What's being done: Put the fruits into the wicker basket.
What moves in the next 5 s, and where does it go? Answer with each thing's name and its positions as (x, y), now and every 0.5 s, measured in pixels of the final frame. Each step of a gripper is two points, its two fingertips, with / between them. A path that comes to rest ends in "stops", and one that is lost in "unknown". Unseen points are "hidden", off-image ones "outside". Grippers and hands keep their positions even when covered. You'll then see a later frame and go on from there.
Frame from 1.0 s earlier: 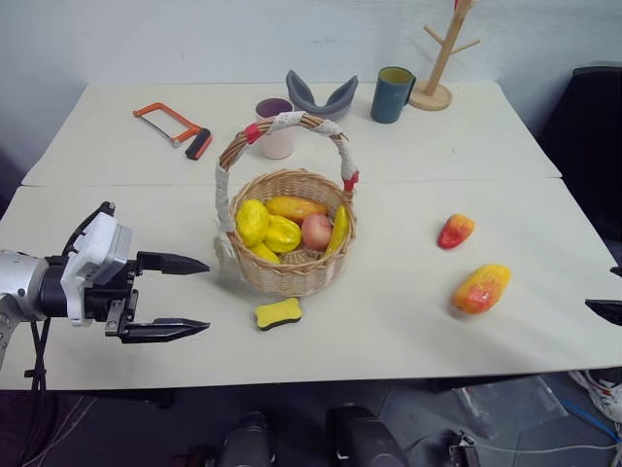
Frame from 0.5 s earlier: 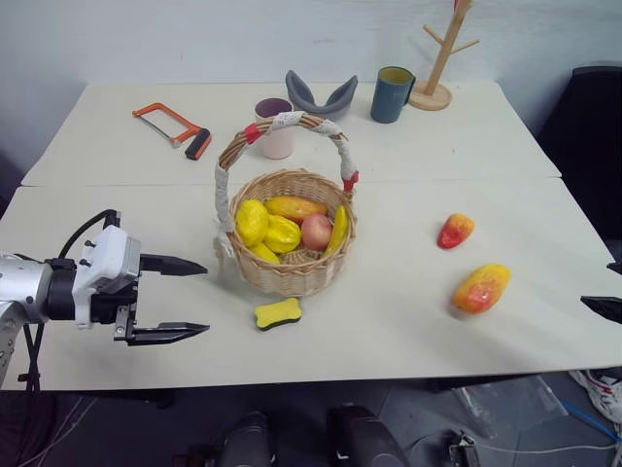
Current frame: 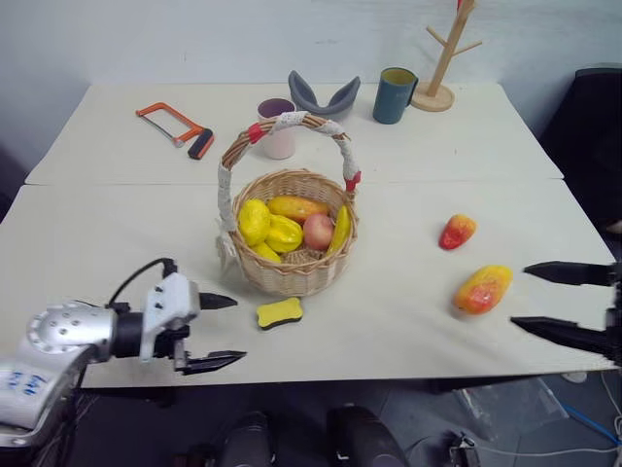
yellow and black sponge: (279, 313) (279, 313) (263, 311) (122, 303) stops
large yellow-orange mango: (481, 289) (481, 289) (481, 289) (481, 289) (481, 289) (475, 288) (468, 286) (423, 267) (359, 255) (295, 243) (276, 242)
left gripper: (238, 303)/(247, 353) (262, 290)/(280, 331) (252, 305)/(262, 323) (110, 299)/(132, 312) (190, 222)/(204, 259) (253, 229)/(259, 274) (292, 229)/(294, 278) (287, 220)/(293, 265) (296, 214)/(302, 261) (305, 208)/(310, 257) (317, 203)/(321, 253)
right gripper: (523, 270)/(509, 319) (446, 274)/(441, 337) (422, 270)/(418, 328) (413, 262)/(411, 315) (488, 270)/(466, 306) (496, 276)/(468, 293) (475, 280)/(450, 284) (453, 262)/(425, 267) (453, 252)/(423, 258) (454, 241)/(421, 250) (457, 221)/(440, 215)

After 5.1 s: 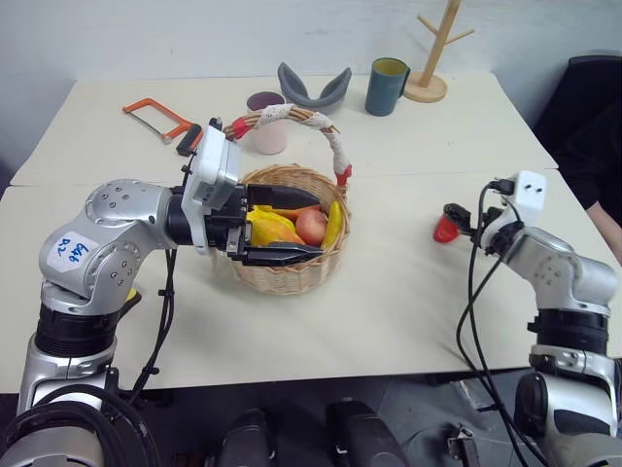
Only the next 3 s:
large yellow-orange mango: (275, 242) (275, 242) (274, 244) (272, 247) (308, 238) (369, 222) (431, 226)
small red-orange fruit: (451, 225) (432, 217) (365, 223) (308, 225) (337, 221) (404, 214) (469, 225)
wicker basket: (290, 224) (290, 224) (290, 224) (290, 224) (330, 215) (396, 200) (463, 207)
left gripper: (320, 201)/(324, 252) (290, 197)/(297, 243) (257, 199)/(269, 242) (244, 199)/(259, 242) (256, 189)/(269, 234) (277, 184)/(288, 229) (292, 185)/(299, 229)
right gripper: (458, 216)/(444, 207) (433, 212)/(411, 212) (391, 198)/(364, 213) (366, 185)/(337, 207) (399, 173)/(373, 190) (466, 169)/(448, 181) (532, 189)/(520, 197)

